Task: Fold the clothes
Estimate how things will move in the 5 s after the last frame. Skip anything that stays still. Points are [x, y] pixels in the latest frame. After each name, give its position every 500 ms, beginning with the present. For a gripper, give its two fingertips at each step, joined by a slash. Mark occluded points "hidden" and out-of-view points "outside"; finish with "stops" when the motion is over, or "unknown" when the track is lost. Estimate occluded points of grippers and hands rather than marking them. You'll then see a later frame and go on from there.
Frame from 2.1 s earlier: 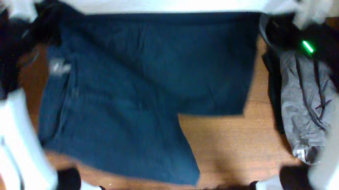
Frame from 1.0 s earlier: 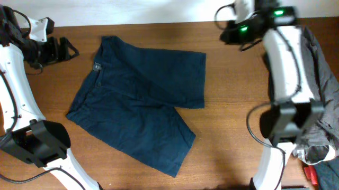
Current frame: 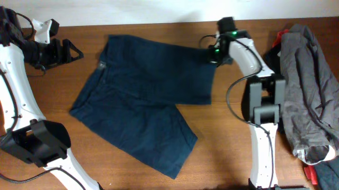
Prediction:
navy blue shorts: [145, 99] [169, 94] [169, 94] [169, 94] [169, 94] [169, 94] [169, 94] [169, 94] [170, 94] stops
robot's left gripper: [65, 61]/[82, 55] [67, 66]/[87, 62] [64, 75]/[82, 72] [62, 86]/[81, 82] [86, 97]/[103, 95] [90, 103]/[100, 102] [90, 103]/[99, 102] [90, 102]/[100, 102] [90, 102]/[100, 102] [90, 102]/[100, 102] [94, 102]/[96, 102]
robot's right gripper: [214, 62]/[214, 62] [231, 44]/[240, 49] [244, 26]/[257, 27] [236, 34]/[264, 24] [209, 78]/[231, 78] [209, 124]/[222, 125] [205, 139]/[220, 140] [201, 135]/[212, 138] [210, 131]/[212, 131] [209, 134]/[219, 136] [221, 128]/[222, 128]

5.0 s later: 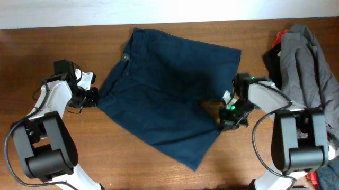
navy blue shorts: [172, 93] [178, 90] [181, 89] [181, 89] [181, 89] [181, 89] [180, 89] [175, 89] [169, 91] stops
robot's left gripper: [94, 102]/[96, 102] [94, 102]/[97, 102] [94, 104]/[105, 103] [107, 106]/[118, 106] [112, 102]/[118, 102] [119, 93]/[126, 94] [127, 95]/[130, 95] [120, 87]/[120, 87] [113, 91]/[113, 91] [112, 92]/[112, 92] [109, 93]/[109, 93]
robot's right gripper: [220, 130]/[220, 130] [236, 112]/[236, 112] [236, 114]/[252, 121] [223, 131]/[237, 136] [223, 131]/[237, 136] [223, 130]/[237, 135] [223, 130]/[236, 135] [223, 129]/[236, 134] [223, 123]/[233, 126] [221, 112]/[227, 115] [225, 111]/[226, 111]

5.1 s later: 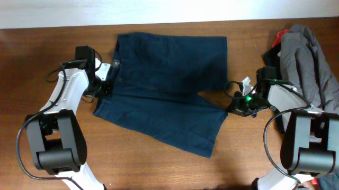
robot's left gripper: [105, 94]/[105, 94] [104, 101]/[104, 101] [91, 102]/[99, 101] [109, 79]/[117, 78] [121, 73]/[129, 73] [123, 74]/[128, 74] [123, 75]/[123, 75] [118, 68]/[118, 68] stops
robot's right gripper: [227, 110]/[228, 110] [226, 109]/[226, 109] [227, 109]/[234, 113] [229, 82]/[241, 87] [229, 80]/[241, 85] [230, 78]/[241, 83] [230, 74]/[242, 78] [230, 78]/[236, 81] [227, 80]/[227, 80] [215, 74]/[215, 74] [230, 77]/[230, 77]

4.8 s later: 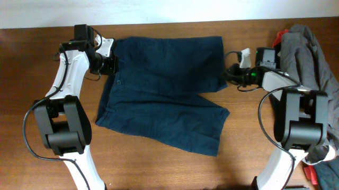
navy blue shorts: [165, 93] [165, 93] [165, 93] [165, 93] [165, 93] [159, 92] [158, 92] [160, 93] [168, 94] [172, 96] [172, 96]
robot's left gripper: [118, 68]/[118, 68] [118, 68]/[118, 68] [118, 68]/[118, 68] [118, 68]/[118, 68] [118, 68]/[118, 68] [104, 70]/[104, 70] [101, 73]/[101, 73] [91, 79]/[103, 76] [105, 88]/[114, 86] [106, 88]/[114, 86] [114, 92]/[122, 91]
robot's right gripper: [222, 74]/[222, 74] [224, 80]/[224, 80] [214, 75]/[214, 75] [218, 78]/[218, 78] [219, 79]/[219, 79] [221, 81]/[221, 81] [221, 82]/[221, 82] [222, 82]/[222, 82] [224, 81]/[228, 84] [243, 86]/[249, 91] [241, 95]/[248, 100]

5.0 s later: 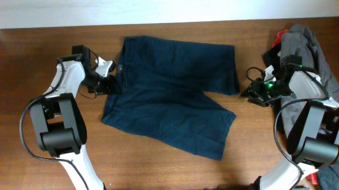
navy blue shorts: [172, 96] [171, 95] [170, 95] [168, 94] [168, 94] [168, 94] [168, 94] [168, 94] [168, 94] [167, 94] [165, 95]
robot's left gripper: [114, 92]/[122, 91] [125, 97]/[125, 97] [117, 85]/[117, 85] [119, 84]/[119, 84] [119, 84]/[119, 84] [119, 84]/[119, 84] [119, 84]/[119, 84] [119, 84]/[119, 84] [119, 84]/[119, 84] [115, 84]/[115, 84] [106, 86]/[106, 86]
robot's right gripper: [241, 95]/[248, 100] [241, 97]/[248, 101] [247, 113]/[251, 116] [228, 129]/[228, 129] [221, 117]/[221, 117] [218, 113]/[218, 113] [213, 127]/[213, 127] [214, 128]/[214, 128] [213, 120]/[213, 120] [219, 120]/[219, 120] [220, 120]/[220, 120]

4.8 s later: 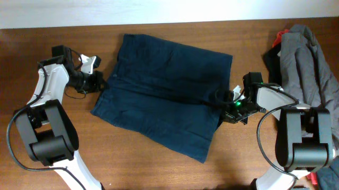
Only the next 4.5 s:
navy blue shorts: [165, 95] [164, 96] [169, 98] [169, 100] [168, 103] [167, 104] [166, 104] [163, 105] [159, 106] [159, 106]
robot's left gripper: [108, 86]/[108, 86] [104, 85]/[105, 85] [98, 89]/[107, 87] [105, 92]/[118, 91] [114, 103]/[114, 103] [112, 112]/[112, 112] [110, 113]/[110, 113] [106, 114]/[109, 113] [103, 100]/[103, 100] [113, 100]/[113, 100]
robot's right gripper: [220, 120]/[220, 120] [220, 120]/[220, 120] [219, 119]/[227, 122] [242, 102]/[254, 108] [243, 102]/[254, 106] [220, 101]/[223, 102] [242, 109]/[244, 110] [219, 113]/[227, 116] [214, 94]/[214, 94] [205, 92]/[205, 92]

